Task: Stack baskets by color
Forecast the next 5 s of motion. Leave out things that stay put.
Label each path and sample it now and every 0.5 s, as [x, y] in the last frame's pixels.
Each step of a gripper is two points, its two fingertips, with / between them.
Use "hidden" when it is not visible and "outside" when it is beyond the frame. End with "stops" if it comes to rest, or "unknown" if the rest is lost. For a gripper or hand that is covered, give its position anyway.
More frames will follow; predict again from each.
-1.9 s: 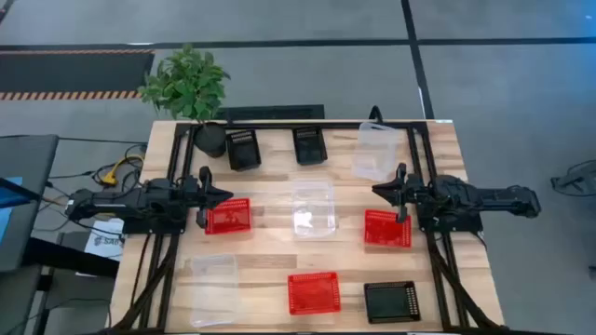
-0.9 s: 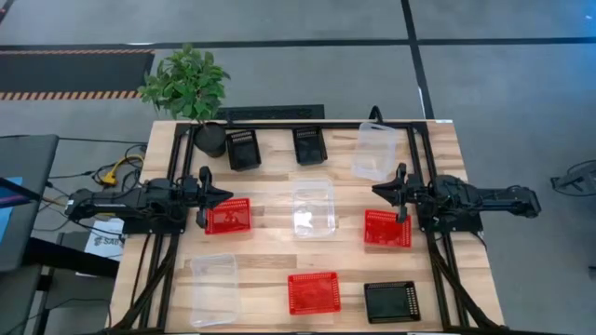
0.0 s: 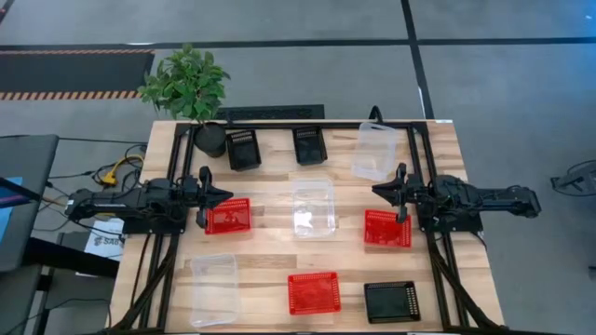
red plastic basket: [227, 216] [227, 216] [227, 216] [227, 216] [227, 216] [227, 216] [227, 216] [227, 216] [228, 216] [234, 213] [263, 209]
robot's left gripper: [234, 195]/[234, 195] [234, 194]/[234, 194] [231, 187]/[231, 187] [228, 173]/[228, 174] [237, 174]/[241, 185] [243, 181]/[246, 196] [242, 183]/[245, 198] [238, 190]/[241, 204] [239, 199]/[240, 211] [244, 199]/[244, 199] [269, 187]/[269, 187]
robot's right gripper: [372, 190]/[372, 187] [372, 190]/[372, 187] [376, 182]/[376, 178] [380, 161]/[382, 157] [355, 173]/[359, 158] [367, 209]/[368, 193] [377, 218]/[378, 203] [376, 216]/[377, 201] [376, 216]/[377, 201] [375, 216]/[377, 200] [371, 212]/[372, 196]

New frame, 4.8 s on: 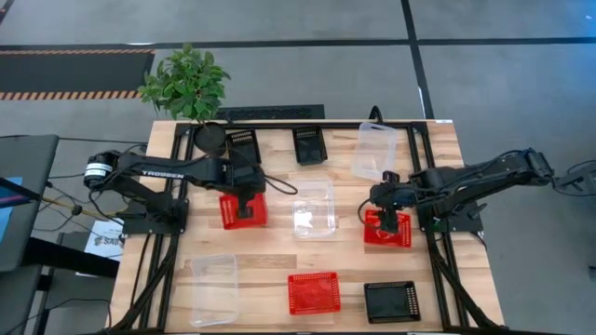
red plastic basket: [243, 210] [293, 208] [346, 209] [378, 213] [380, 215] [367, 211] [345, 203] [332, 201] [327, 199] [321, 196] [330, 193]
robot's left gripper: [257, 192]/[257, 192] [303, 179]/[303, 179] [359, 192]/[359, 192] [388, 198]/[388, 198] [385, 200]/[385, 200] [369, 184]/[369, 184] [348, 179]/[348, 179] [339, 180]/[339, 180] [334, 180]/[334, 180] stops
robot's right gripper: [371, 215]/[372, 199] [379, 205]/[379, 190] [404, 192]/[401, 176] [433, 179]/[428, 164] [430, 185]/[426, 169] [411, 215]/[401, 198] [376, 189]/[379, 173] [352, 191]/[360, 178] [336, 197]/[346, 185] [343, 198]/[349, 191] [351, 192]/[351, 192]

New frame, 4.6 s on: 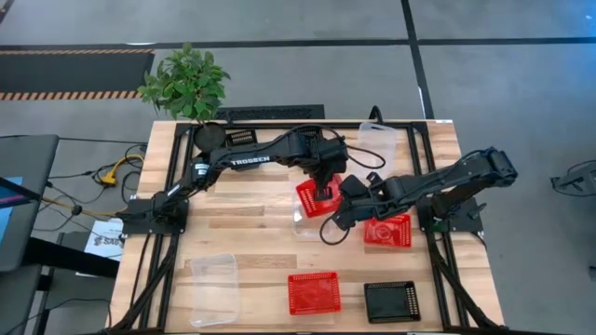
red plastic basket: [320, 195] [333, 192] [345, 189] [358, 186] [372, 208] [380, 216] [384, 220] [384, 220] [387, 226] stops
robot's left gripper: [330, 178]/[330, 178] [332, 176]/[331, 185] [327, 153]/[328, 175] [287, 132]/[292, 154] [286, 156]/[287, 178] [288, 156]/[289, 178] [306, 173]/[306, 193] [307, 171]/[306, 192] [306, 171]/[306, 192] [305, 172]/[305, 193] [297, 179]/[297, 199]
robot's right gripper: [345, 196]/[348, 192] [353, 191]/[353, 191] [363, 181]/[363, 181] [384, 183]/[384, 183] [403, 208]/[403, 208] [406, 211]/[406, 211] [410, 218]/[410, 218] [409, 218]/[411, 217] [409, 219]/[415, 217] [401, 214]/[410, 210] [380, 211]/[384, 205]

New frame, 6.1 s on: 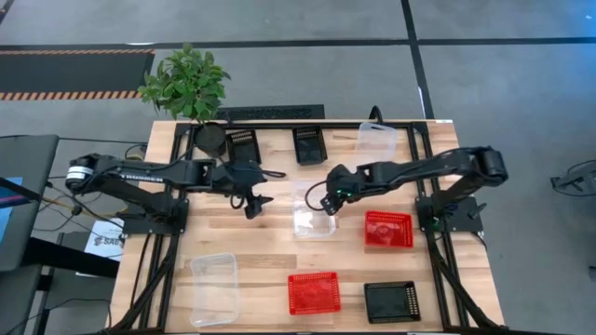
clear plastic container: [314, 207] [321, 209] [333, 200] [350, 176] [368, 153] [380, 142] [384, 152] stops
robot's left gripper: [268, 181]/[273, 198] [268, 181]/[273, 198] [268, 182]/[273, 198] [271, 180]/[276, 196] [272, 180]/[276, 196] [272, 183]/[276, 200] [272, 183]/[277, 200] [273, 183]/[277, 200] [272, 183]/[276, 200] [256, 193]/[260, 210] [248, 178]/[252, 196]
robot's right gripper: [327, 201]/[338, 193] [328, 206]/[337, 200] [333, 182]/[333, 182] [382, 127]/[382, 127] [395, 126]/[395, 126] [400, 144]/[400, 144] [401, 145]/[401, 145] [398, 146]/[404, 145] [387, 138]/[398, 137] [370, 143]/[379, 139] [350, 176]/[355, 169]

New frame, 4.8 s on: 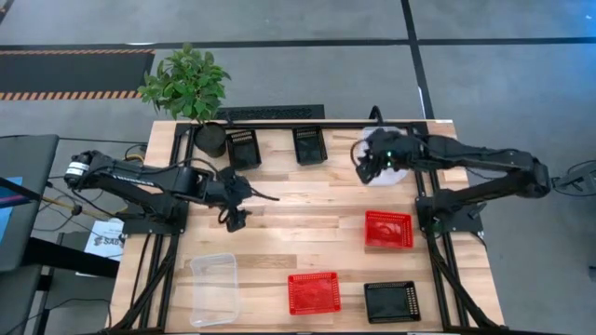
black plastic basket: [243, 150] [243, 150] [243, 150] [243, 150] [244, 149] [247, 147] [264, 141] [292, 133] [306, 137] [305, 142] [304, 145]
robot's left gripper: [247, 192]/[251, 211] [251, 164]/[254, 181] [248, 160]/[251, 175] [249, 162]/[251, 175] [249, 168]/[249, 169] [254, 163]/[254, 163] [285, 155]/[285, 155] [312, 144]/[312, 144] [311, 152]/[311, 152] [306, 156]/[306, 156] [305, 158]/[305, 158]
robot's right gripper: [357, 160]/[364, 153] [346, 196]/[351, 188] [341, 214]/[344, 205] [338, 214]/[342, 206] [338, 215]/[341, 207] [339, 216]/[342, 208] [340, 215]/[343, 208] [340, 215]/[344, 208] stops

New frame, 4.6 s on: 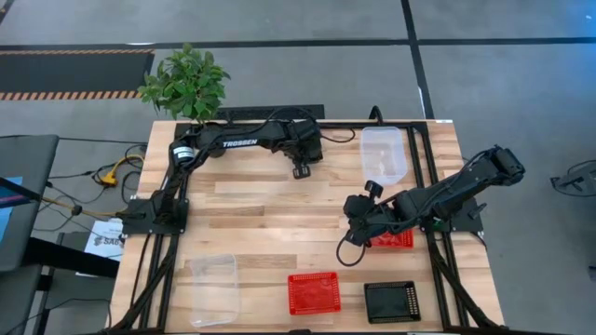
red plastic basket: [314, 293] [314, 293] [314, 293] [314, 293] [314, 293] [314, 293] [314, 293] [314, 293] [313, 292] [318, 286] [348, 261]
robot's left gripper: [306, 156]/[306, 156] [306, 158]/[306, 158] [306, 155]/[306, 162] [302, 149]/[303, 161] [292, 175]/[291, 188] [284, 220]/[281, 235] [284, 241]/[279, 255] [285, 237]/[280, 251] [285, 238]/[280, 252] [285, 237]/[280, 251] [288, 223]/[285, 237]
robot's right gripper: [344, 213]/[347, 205] [344, 213]/[347, 205] [344, 213]/[347, 205] [344, 213]/[347, 205] [337, 228]/[338, 220] [329, 263]/[328, 254] [315, 283]/[313, 266] [308, 284]/[307, 267] [310, 280]/[310, 278] [310, 275]/[310, 274] [352, 250]/[352, 250]

